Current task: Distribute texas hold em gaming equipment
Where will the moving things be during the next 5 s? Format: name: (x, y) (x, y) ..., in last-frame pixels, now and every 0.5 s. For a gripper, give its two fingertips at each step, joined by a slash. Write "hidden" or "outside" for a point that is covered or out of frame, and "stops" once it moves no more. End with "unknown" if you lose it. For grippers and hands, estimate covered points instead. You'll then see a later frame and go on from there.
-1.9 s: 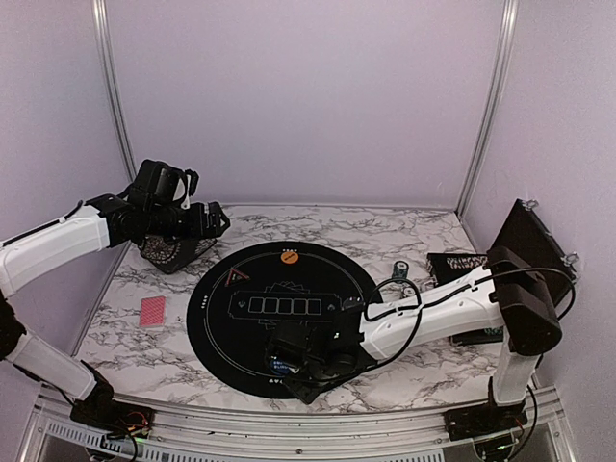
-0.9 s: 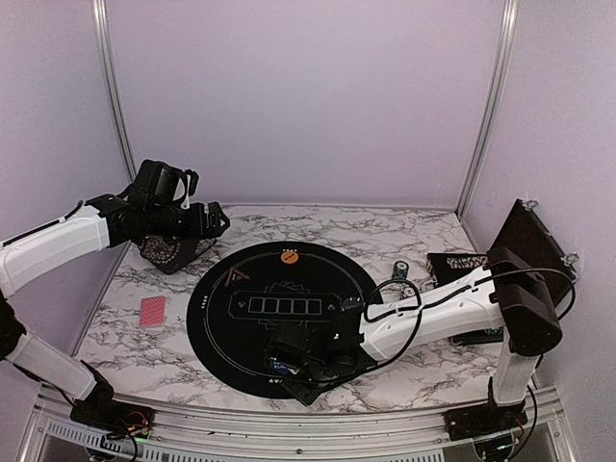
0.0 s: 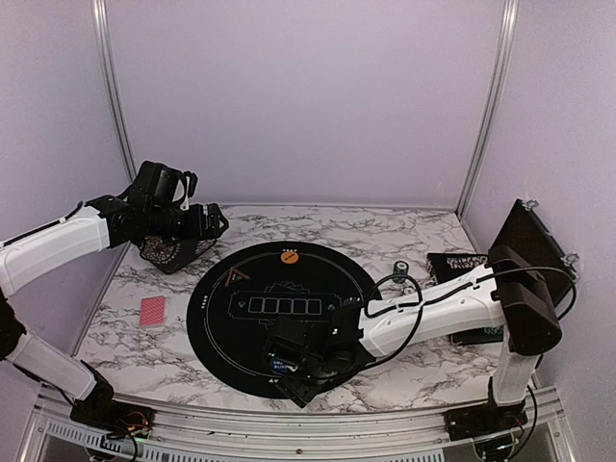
right gripper: (299, 398)/(295, 374) (302, 385)/(301, 365) (356, 354)/(354, 333) (396, 332)/(393, 312) (402, 331)/(399, 312) (408, 329)/(405, 312) (408, 329)/(406, 314) (408, 330)/(407, 316) stops

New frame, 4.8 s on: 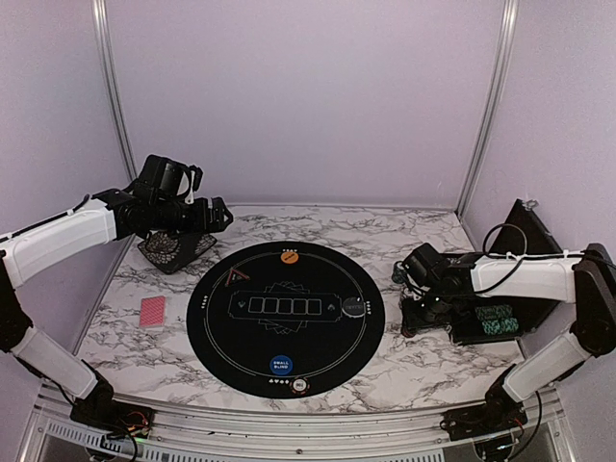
right gripper: (409, 329)/(408, 320) (408, 329)/(407, 319) (407, 325)/(406, 315) (400, 311)/(399, 301) (386, 297)/(385, 288) (355, 279)/(354, 270) (323, 261)/(323, 253) (310, 254)/(310, 247) stops

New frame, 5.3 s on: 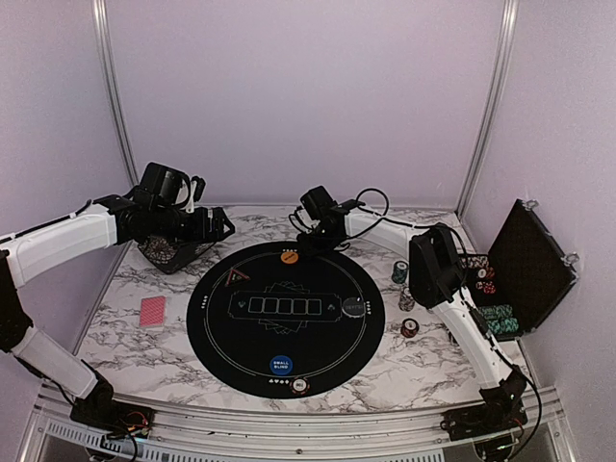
right gripper: (308, 255)/(308, 247) (308, 255)/(308, 247) (308, 257)/(308, 246) (313, 261)/(310, 248) (323, 271)/(321, 256) (337, 266)/(333, 251) (379, 297)/(376, 280) (398, 324)/(395, 306) (404, 331)/(402, 312) (405, 334)/(403, 316) (406, 336)/(405, 319)

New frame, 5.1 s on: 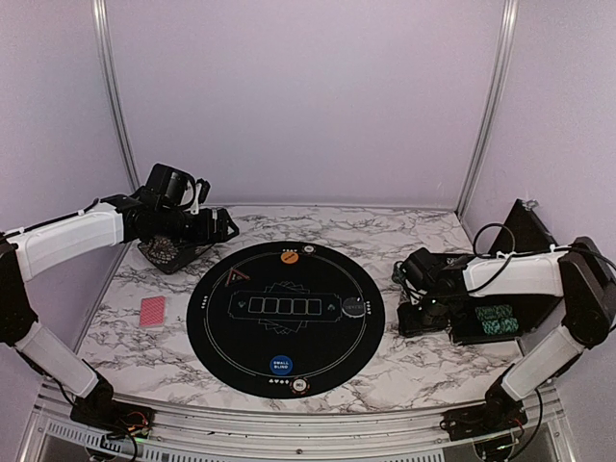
right gripper: (406, 336)/(405, 320) (407, 335)/(406, 323) (407, 335)/(406, 325) (404, 336)/(403, 325) (403, 336)/(402, 325) (401, 336)/(400, 325) (401, 336)/(400, 325) (401, 336)/(400, 325) (399, 335)/(398, 324) (393, 331)/(392, 320) (381, 331)/(380, 320)

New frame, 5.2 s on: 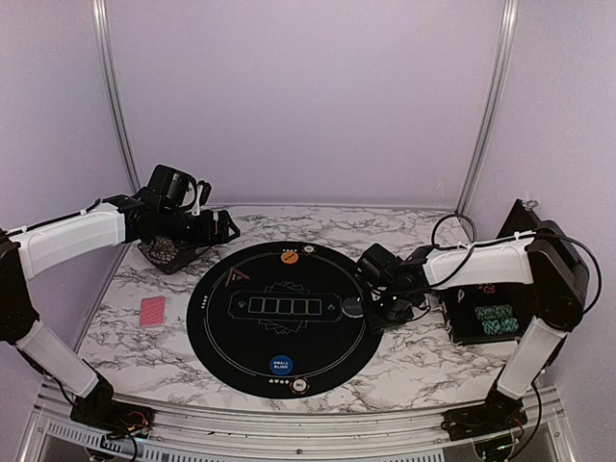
right gripper: (376, 331)/(375, 320) (374, 331)/(373, 320) (373, 331)/(372, 320) (373, 332)/(372, 320) (372, 333)/(370, 318) (372, 333)/(369, 315) (376, 326)/(373, 308) (390, 311)/(387, 294) (399, 300)/(397, 284) stops

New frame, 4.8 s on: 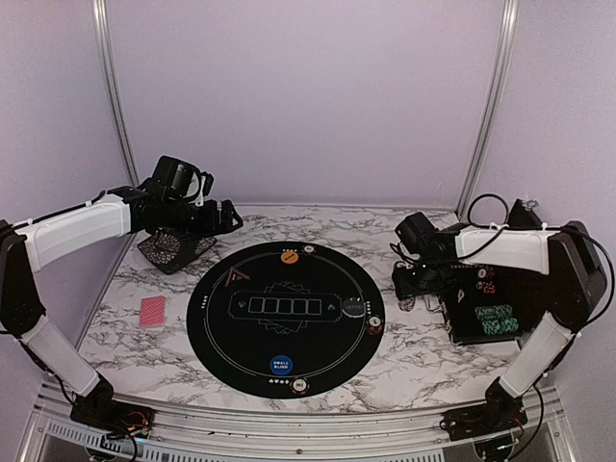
left gripper: (244, 225)/(243, 220) (244, 225)/(243, 220) (244, 225)/(243, 220) (244, 225)/(243, 220) (244, 225)/(243, 220) (244, 225)/(243, 220) (244, 225)/(243, 220) (242, 228)/(241, 223) (236, 233)/(235, 228) (228, 236)/(227, 232) (222, 239)/(222, 234)
right gripper: (402, 297)/(400, 283) (404, 297)/(402, 286) (405, 297)/(404, 287) (405, 296)/(404, 288) (405, 296)/(404, 287) (403, 293)/(402, 284) (400, 289)/(399, 281) (390, 291)/(389, 282) (363, 310)/(362, 300) (313, 346)/(313, 335) (270, 378)/(271, 366)

